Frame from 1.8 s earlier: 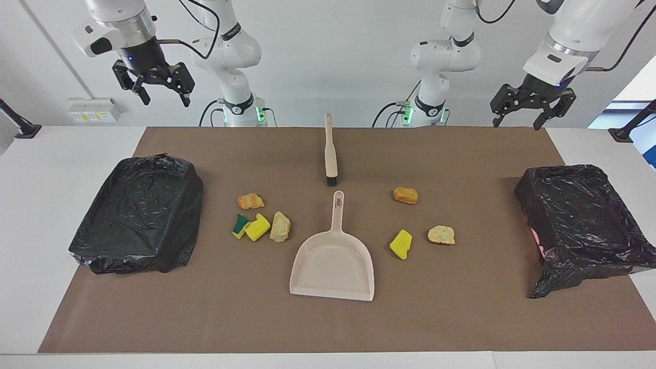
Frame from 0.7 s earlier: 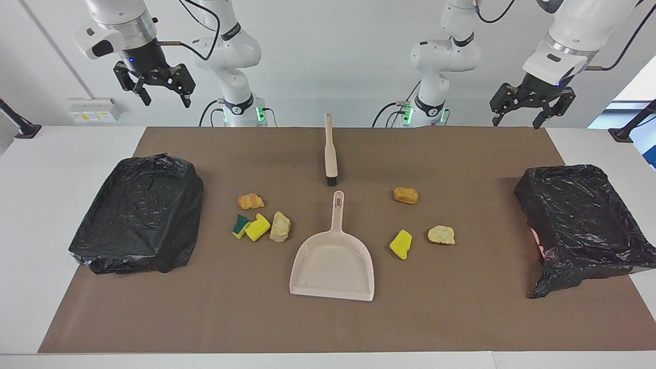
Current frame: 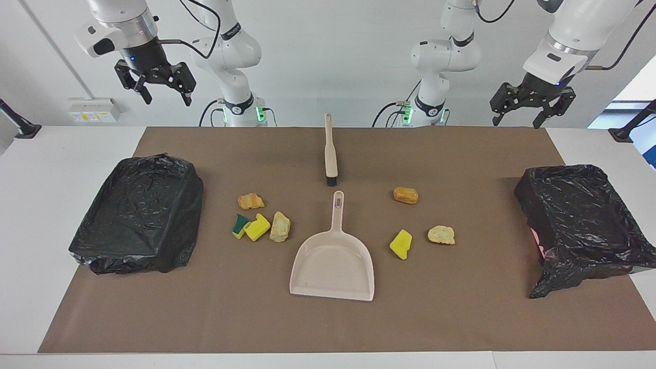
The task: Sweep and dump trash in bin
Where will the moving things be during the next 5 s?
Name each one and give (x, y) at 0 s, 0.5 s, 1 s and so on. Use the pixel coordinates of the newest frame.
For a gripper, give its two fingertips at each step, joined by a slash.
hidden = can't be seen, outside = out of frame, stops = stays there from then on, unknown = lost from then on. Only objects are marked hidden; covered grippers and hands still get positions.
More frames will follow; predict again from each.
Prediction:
robot's left gripper: (497, 123)/(535, 125) (491, 123)/(528, 126) (474, 120)/(512, 124) (437, 122)/(472, 126) (392, 127)/(424, 130) (359, 129)/(388, 131) (328, 129)/(354, 132) (320, 133)/(345, 135) (321, 131)/(344, 133) (320, 135)/(338, 136) (326, 135)/(333, 136)
robot's right gripper: (151, 102)/(187, 104) (151, 102)/(188, 104) (152, 102)/(188, 104) (152, 103)/(188, 105) (155, 107)/(191, 108) (169, 131)/(204, 132) (192, 156)/(226, 158) (240, 183)/(272, 188) (285, 202)/(315, 207) (316, 214)/(345, 219) (319, 215)/(347, 219)

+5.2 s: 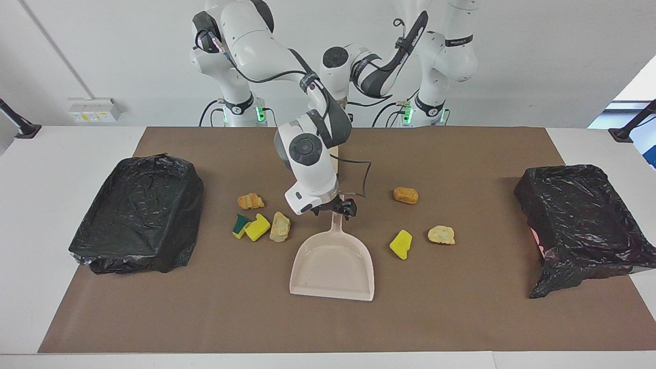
beige dustpan: (333, 260) (333, 260) (333, 260) (332, 261) (331, 255) (334, 242) (331, 213) (328, 204) (337, 202) (340, 206) (340, 206)
beige hand brush: (333, 155) (354, 160) (391, 179) (436, 201) (463, 215) (460, 220) (440, 219) (444, 224) (448, 232) (401, 224) (370, 203)
yellow sponge piece: (401, 244) (401, 244) (401, 244) (401, 244) (401, 244) (401, 244) (401, 244) (398, 244) (397, 244) (378, 238) (360, 232)
pale flat bread piece: (441, 235) (441, 235) (441, 235) (441, 235) (441, 235) (441, 235) (423, 235) (418, 234) (417, 234) (386, 220) (359, 199)
robot's left gripper: (329, 133)/(336, 133) (348, 137)/(355, 137) (381, 156)/(389, 155) (424, 173)/(432, 173) (459, 190)/(467, 189) (447, 195)/(454, 195) (428, 195)/(435, 195) (432, 199)/(439, 199) (439, 206)/(447, 207) (407, 199)/(414, 202) (382, 176)/(389, 180)
robot's right gripper: (318, 214)/(346, 218) (319, 213)/(345, 217) (324, 213)/(349, 215) (332, 214)/(342, 215) (334, 218)/(344, 217) (302, 200)/(311, 195) (282, 194)/(287, 185) (282, 191)/(285, 182) (295, 186)/(299, 178) (299, 189)/(303, 181) (299, 189)/(303, 181)

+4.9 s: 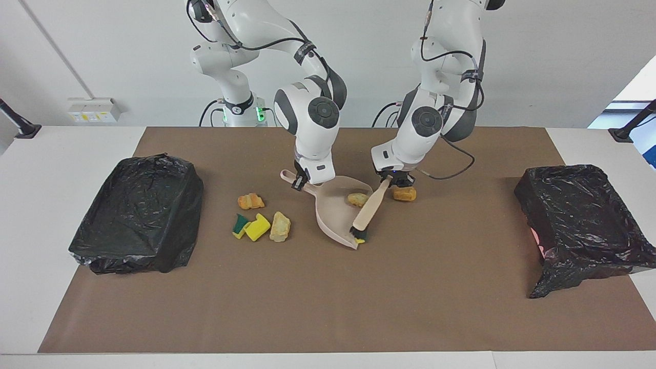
beige dustpan: (340, 206) (341, 207) (344, 205) (346, 205) (346, 205) (346, 205) (346, 205) (342, 205) (323, 204) (304, 203) (241, 188)
beige hand brush: (370, 207) (371, 186) (393, 180) (423, 175) (420, 177) (400, 177) (377, 177) (361, 173) (364, 161) (367, 149) (356, 140)
brown bread nugget: (404, 194) (408, 197) (408, 197) (408, 197) (408, 197) (388, 202) (365, 209) (343, 214) (323, 213) (303, 211) (239, 197)
yellow sponge piece: (359, 234) (364, 221) (367, 219) (369, 217) (369, 217) (359, 219) (348, 221) (334, 222) (312, 222) (290, 221) (224, 208)
pale flat bread piece: (359, 199) (358, 201) (361, 200) (364, 200) (364, 200) (354, 200) (343, 199) (330, 198) (310, 196) (291, 193) (229, 180)
robot's left gripper: (383, 181)/(389, 185) (375, 159)/(382, 161) (385, 152)/(392, 152) (405, 150)/(412, 147) (400, 159)/(406, 155) (375, 163)/(382, 162) (359, 158)/(366, 159) (360, 147)/(368, 149) (374, 135)/(381, 136) (365, 126)/(372, 126) (346, 122)/(353, 121)
robot's right gripper: (299, 189)/(303, 181) (300, 189)/(304, 182) (303, 188)/(307, 180) (305, 188)/(309, 181) (306, 189)/(309, 181) (306, 188)/(309, 181) (306, 188)/(309, 181) (306, 188)/(310, 181) (304, 189)/(308, 181) (269, 181)/(275, 173) (187, 166)/(193, 157)

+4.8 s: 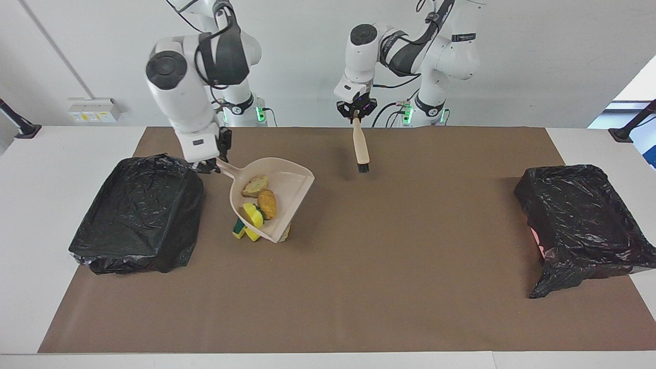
beige dustpan: (269, 195) (185, 175) (128, 172) (106, 188) (97, 193) (91, 194) (88, 194) (85, 181) (109, 169) (149, 170) (198, 191)
brown bread nugget: (266, 203) (184, 186) (128, 181) (108, 196) (115, 200) (137, 201) (158, 200) (159, 201) (159, 201) hidden (159, 201)
yellow sponge piece: (252, 214) (169, 197) (114, 193) (95, 207) (107, 214) (124, 205) (139, 210) stops
pale flat bread piece: (255, 186) (176, 169) (117, 168) (92, 183) (96, 187) (110, 185) (134, 188) (150, 190) hidden hidden (151, 190)
robot's left gripper: (351, 123)/(357, 122) (341, 118)/(348, 118) (341, 119)/(348, 119) (341, 119)/(348, 119) (343, 120)/(349, 120) (346, 124)/(354, 124) (348, 137)/(369, 138) (380, 153)/(410, 156) (446, 137)/(483, 140) (481, 128)/(521, 130) (489, 126)/(528, 129)
robot's right gripper: (217, 171)/(223, 162) (130, 158)/(136, 150) (70, 165)/(75, 157) (40, 179)/(47, 170) (31, 186)/(34, 176) (22, 192)/(23, 181) (18, 194)/(18, 183) (12, 178)/(12, 167) (33, 148)/(34, 137) (82, 149)/(88, 139) (147, 153)/(156, 146)

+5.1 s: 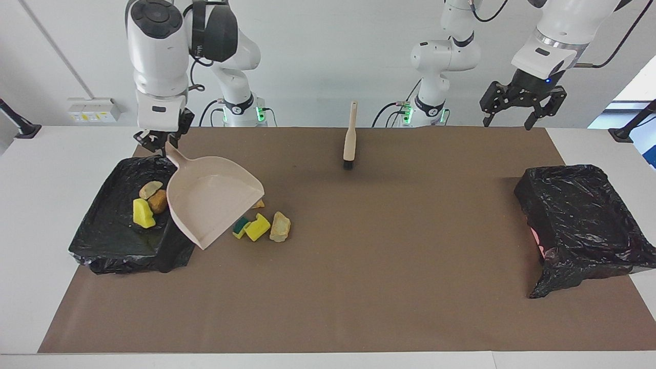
beige dustpan: (210, 197) (247, 212) (297, 234) (344, 244) (358, 250) stops
robot's left gripper: (488, 124)/(526, 127) (490, 122)/(528, 124) (491, 122)/(529, 124) (494, 122)/(531, 123) (496, 121)/(534, 123) (496, 120)/(534, 123) (495, 120)/(533, 123) (494, 123)/(532, 126) (455, 155)/(492, 158) (403, 182)/(437, 185) (356, 194)/(387, 199)
robot's right gripper: (165, 153)/(176, 147) (225, 160)/(236, 157) (292, 181)/(303, 181) (339, 196)/(349, 195) (347, 203)/(357, 202) (347, 205)/(357, 204) (335, 201)/(364, 198) (322, 154)/(353, 152) (339, 119)/(367, 118) (336, 112)/(361, 112) (342, 119)/(366, 119)

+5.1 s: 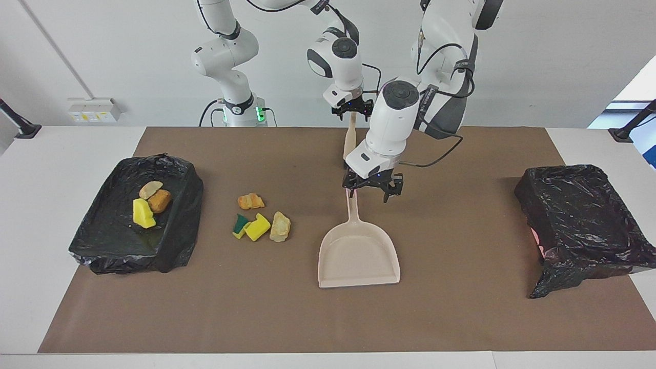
beige dustpan: (358, 251) (358, 251) (358, 251) (358, 251) (358, 251) (354, 253) (348, 246) (347, 235) (340, 226) (343, 210) (343, 209)
beige hand brush: (351, 140) (351, 140) (350, 140) (347, 140) (341, 139) (308, 139) (256, 166) (222, 196) (248, 208) (287, 204) (313, 201)
orange croissant piece: (250, 201) (250, 201) (250, 201) (250, 201) (250, 201) (250, 201) (250, 201) (250, 201) (264, 199) (296, 188) (299, 186)
green and yellow sponge piece: (241, 225) (241, 225) (241, 225) (241, 225) (241, 225) (241, 225) (241, 225) (241, 225) (258, 226) (296, 223) (322, 217)
yellow sponge piece: (257, 228) (257, 228) (257, 228) (257, 228) (257, 228) (257, 228) (257, 228) (257, 228) (268, 228) (301, 228) (324, 231)
pale yellow bread chunk: (280, 227) (280, 227) (280, 227) (280, 227) (280, 227) (280, 227) (280, 227) (280, 227) (285, 226) (308, 239) (322, 242)
robot's left gripper: (353, 196)/(384, 200) (349, 202)/(378, 206) (343, 203)/(371, 206) (337, 205)/(364, 208) (343, 207)/(360, 208) (351, 209)/(361, 210) (374, 206)/(383, 211) (383, 203)/(389, 211) (377, 198)/(382, 206) (383, 190)/(386, 198) (383, 191)/(386, 200)
robot's right gripper: (343, 119)/(366, 120) (343, 119)/(365, 120) (349, 121)/(358, 121) (350, 121)/(356, 121) (344, 118)/(351, 119) (310, 116)/(317, 117) (260, 138)/(268, 139) (220, 169)/(227, 169) (243, 181)/(250, 180) (283, 177)/(290, 177) (315, 172)/(322, 172)

